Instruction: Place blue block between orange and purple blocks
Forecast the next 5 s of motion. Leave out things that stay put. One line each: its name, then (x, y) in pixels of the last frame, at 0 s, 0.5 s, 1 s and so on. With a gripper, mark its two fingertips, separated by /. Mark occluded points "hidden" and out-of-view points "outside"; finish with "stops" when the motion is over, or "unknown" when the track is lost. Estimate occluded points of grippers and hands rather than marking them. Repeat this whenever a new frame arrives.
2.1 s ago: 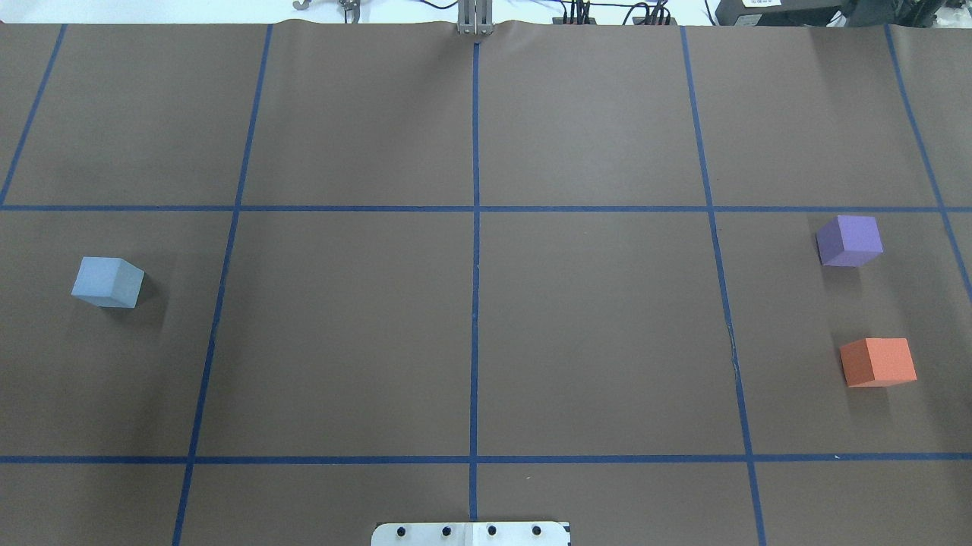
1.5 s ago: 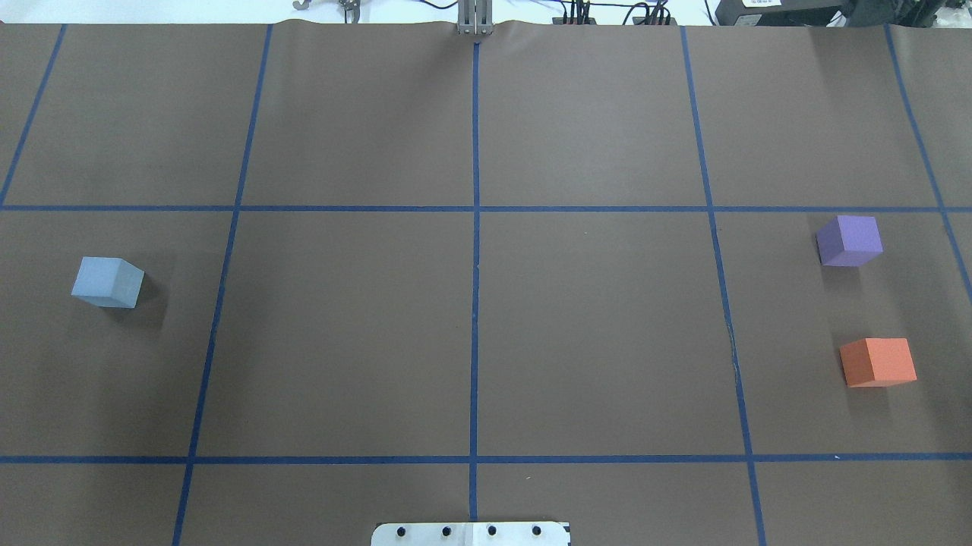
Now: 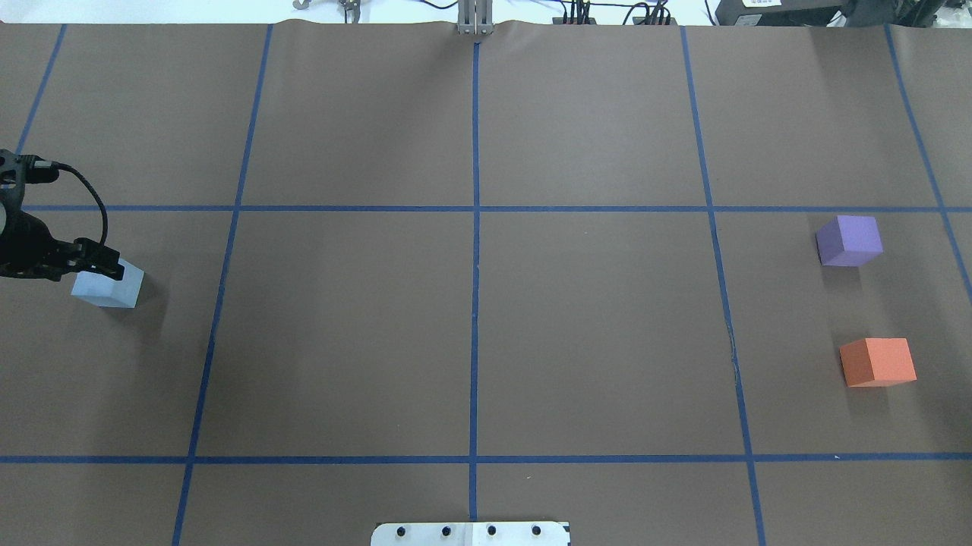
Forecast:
light blue block: (108, 282) (108, 282) (108, 282) (108, 282) (116, 270) (175, 215) (315, 195) (449, 206) (466, 235) (470, 248) (471, 256)
robot's left gripper: (60, 272)/(118, 272) (71, 284)/(128, 286) (79, 281)/(136, 283) (91, 278)/(139, 280) (102, 270)/(136, 270) (159, 211)/(197, 209) (316, 168)/(356, 162) (431, 202)/(466, 197) (450, 234)/(482, 231) (452, 246)/(483, 244) (452, 252)/(484, 251)

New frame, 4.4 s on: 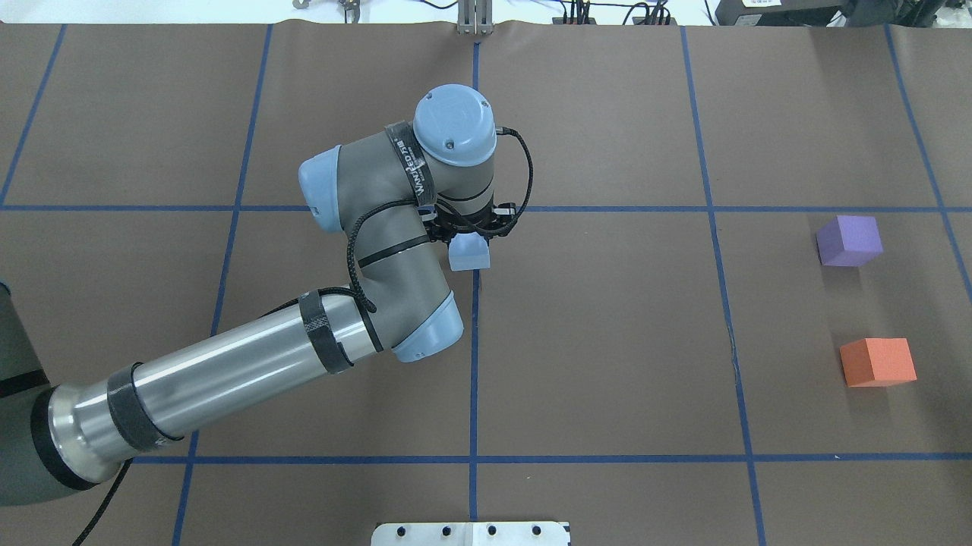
robot's left gripper: (451, 243)/(483, 241) (452, 252)/(484, 251) (444, 250)/(495, 249) (435, 213)/(493, 211) (347, 169)/(410, 173) (199, 172)/(263, 183) (121, 165)/(186, 181) (28, 160)/(93, 180) outside/(54, 183) stops
robot's right gripper: outside outside outside outside (948, 65)/outside (753, 89)/(828, 86) (600, 146)/(673, 144) (502, 173)/(568, 174) (451, 199)/(512, 201) (447, 239)/(504, 237) (445, 250)/(501, 247)

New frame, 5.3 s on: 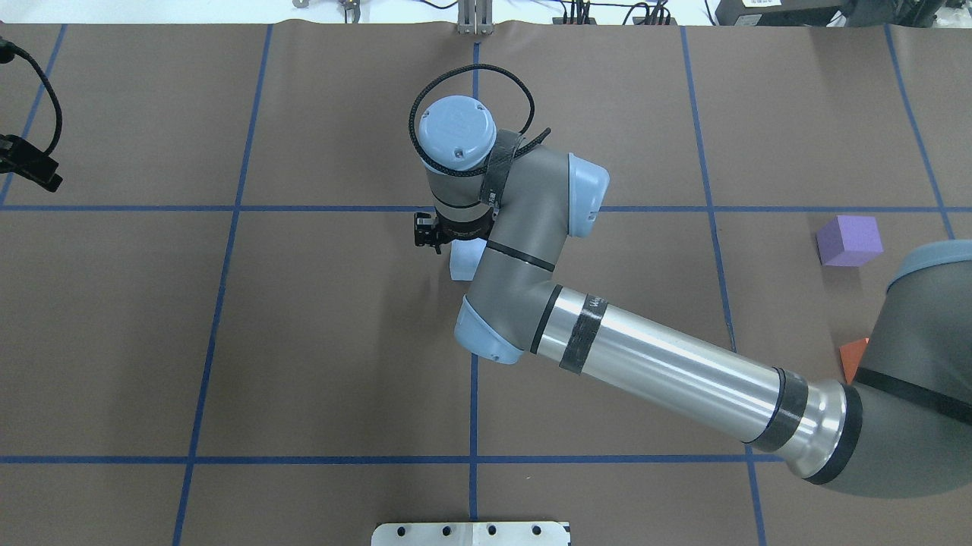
light blue block: (471, 256) (471, 256) (471, 255) (478, 233) (572, 202) (703, 195) (789, 225) (844, 259) (868, 278) stops
robot's right gripper: (443, 250)/(497, 246) (441, 252)/(494, 248) (450, 252)/(490, 249) (458, 226)/(493, 226) (544, 193)/(582, 194) (678, 184)/(719, 182) (767, 214)/(806, 213) (832, 256)/(870, 255) (850, 271)/(886, 270) stops

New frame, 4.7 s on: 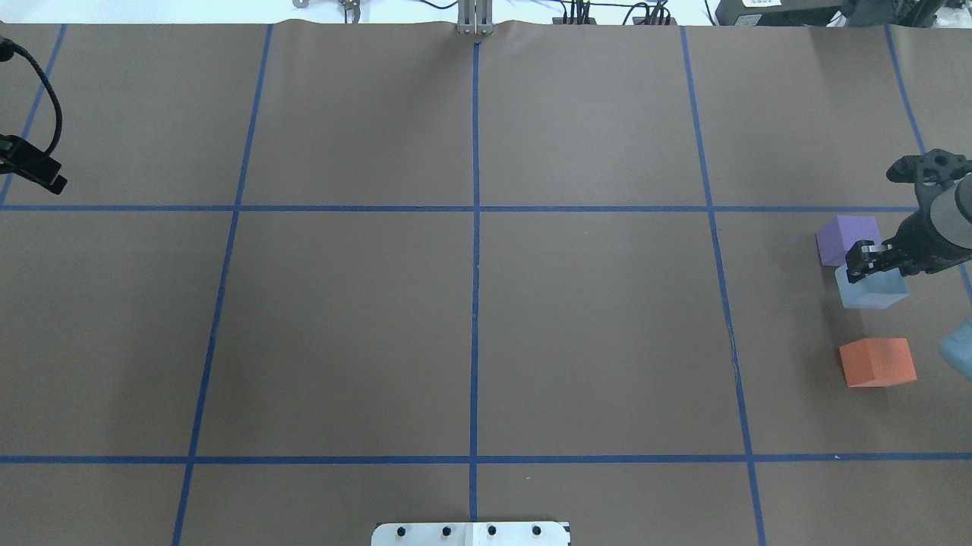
light blue block: (870, 284) (867, 285) (861, 291) (859, 296) stops
robot's left gripper: outside/(58, 186) outside/(58, 186) outside/(57, 186) outside/(58, 187) outside/(58, 187) outside/(58, 187) outside/(47, 182) outside outside outside outside
robot's right gripper: (852, 276)/(887, 276) (849, 276)/(884, 276) (841, 284)/(875, 284) (842, 290)/(876, 289) (838, 290)/(887, 289) (832, 282)/(891, 281) (889, 244)/(950, 242) outside outside outside outside

